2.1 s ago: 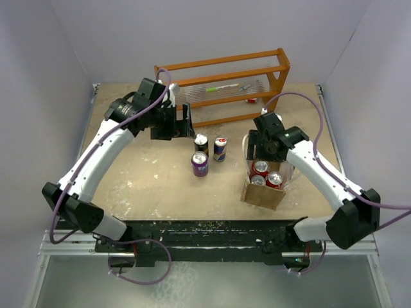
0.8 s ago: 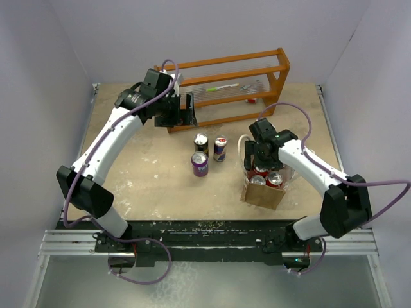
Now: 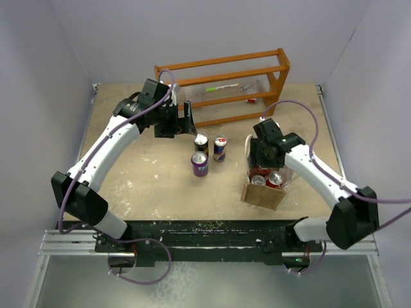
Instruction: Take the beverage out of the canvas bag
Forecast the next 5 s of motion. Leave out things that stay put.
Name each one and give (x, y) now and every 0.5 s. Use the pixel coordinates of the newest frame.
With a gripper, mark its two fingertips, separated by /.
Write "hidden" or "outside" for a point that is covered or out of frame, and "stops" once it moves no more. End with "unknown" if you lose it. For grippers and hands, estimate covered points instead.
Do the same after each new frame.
red cola can: (260, 169) (264, 154) (258, 110) (236, 126) (215, 153) (218, 157) (219, 158) (221, 161) (220, 166) stops
robot's left gripper: (175, 136)/(196, 133) (178, 136)/(198, 132) (176, 136)/(197, 132) (163, 133)/(186, 131) (154, 132)/(178, 131) (147, 130)/(171, 129) (146, 129)/(171, 128) (146, 129)/(171, 128) (146, 129)/(171, 127) (146, 129)/(171, 128) (149, 131)/(173, 129)
robot's right gripper: (254, 166)/(270, 166) (262, 152)/(279, 154) (261, 115)/(279, 115) (217, 118)/(230, 109) (216, 155)/(226, 142) (218, 161)/(227, 149) (215, 161)/(224, 149) (217, 165)/(225, 152) (216, 170)/(224, 158) (214, 170)/(223, 158) (210, 162)/(225, 145)

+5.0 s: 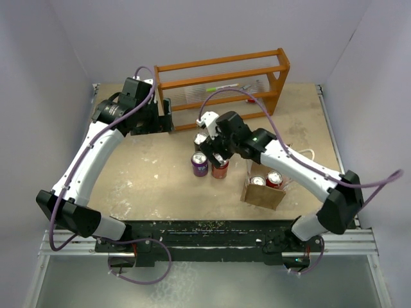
red cola can: (274, 182) (274, 182) (274, 182) (274, 182) (274, 182) (274, 182) (274, 182) (271, 173) (270, 151) (255, 131) (234, 129)
robot's left gripper: (150, 131)/(174, 129) (153, 132)/(176, 128) (153, 132)/(176, 129) (153, 132)/(177, 129) (152, 132)/(175, 129) (152, 134)/(175, 130) (153, 135)/(176, 132) (155, 140)/(177, 135) stops
robot's right gripper: (210, 159)/(225, 143) (245, 120)/(271, 114) (267, 144)/(292, 149) (263, 166)/(287, 171) (262, 172)/(284, 178) (263, 176)/(282, 181) (266, 177)/(281, 182) (268, 166)/(283, 172) (272, 144)/(286, 152) (268, 113)/(283, 120) (234, 115)/(247, 117)

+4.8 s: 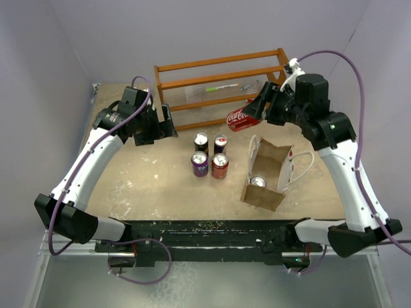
red cola can: (244, 119) (215, 148) (195, 170) (195, 177) (197, 180) (198, 183) stops
robot's left gripper: (155, 141)/(177, 135) (153, 141)/(175, 136) (132, 134)/(158, 128) (112, 130)/(139, 122) (111, 130)/(138, 122) (111, 130)/(139, 122) (112, 130)/(139, 122) (112, 131)/(140, 123) (113, 131)/(141, 123) (116, 134)/(143, 126) (118, 135)/(144, 127)
robot's right gripper: (245, 109)/(259, 113) (203, 144)/(215, 138) (189, 168)/(199, 155) (186, 178)/(195, 164) (191, 184)/(199, 170) (192, 186)/(200, 173) (192, 188)/(200, 175) (189, 190)/(201, 171) (192, 166)/(210, 146) (259, 138)/(286, 140) (264, 165)/(278, 169)

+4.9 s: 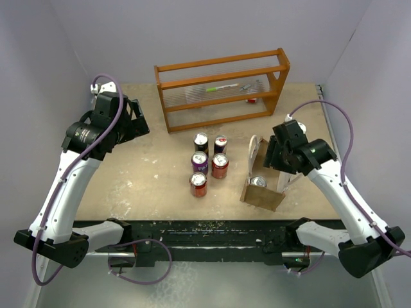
purple soda can: (258, 184) (258, 184) (258, 184) (258, 183) (261, 180) (267, 169) (274, 148) (269, 115) (239, 121) (219, 153) (216, 177)
robot's left gripper: (118, 135)/(144, 127) (118, 135)/(145, 127) (120, 135)/(146, 127) (122, 135)/(148, 127) (123, 135)/(149, 127) stops
robot's right gripper: (266, 164)/(281, 168) (251, 179)/(271, 182) (247, 186)/(268, 190) (250, 186)/(265, 188) (254, 180)/(270, 184) (259, 168)/(275, 173) (267, 145)/(282, 153) (273, 110)/(288, 119) (233, 117)/(247, 116) (208, 169)/(219, 160) (214, 183)/(225, 172)

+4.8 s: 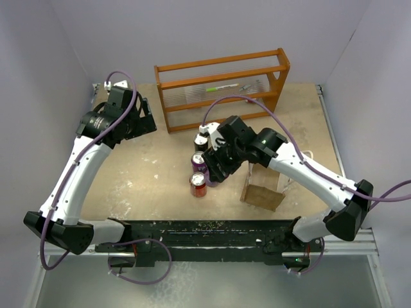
purple soda can: (215, 175) (218, 183) (218, 184) stops
robot's left gripper: (126, 134)/(152, 127) (126, 135)/(151, 128) (126, 136)/(151, 129) (126, 136)/(152, 129) (127, 136)/(152, 129) (128, 136)/(153, 129) (126, 137)/(151, 129) (129, 141)/(153, 133) (133, 116)/(158, 114) (115, 112)/(143, 114) (91, 122)/(120, 124)
robot's right gripper: (212, 178)/(223, 167) (215, 187)/(226, 177) (213, 189)/(224, 179) (214, 190)/(226, 179) (214, 191)/(226, 181) (214, 191)/(226, 181) (213, 190)/(230, 176) (203, 142)/(222, 130) (256, 96)/(277, 100) (300, 114)/(327, 120) (319, 123)/(348, 129)

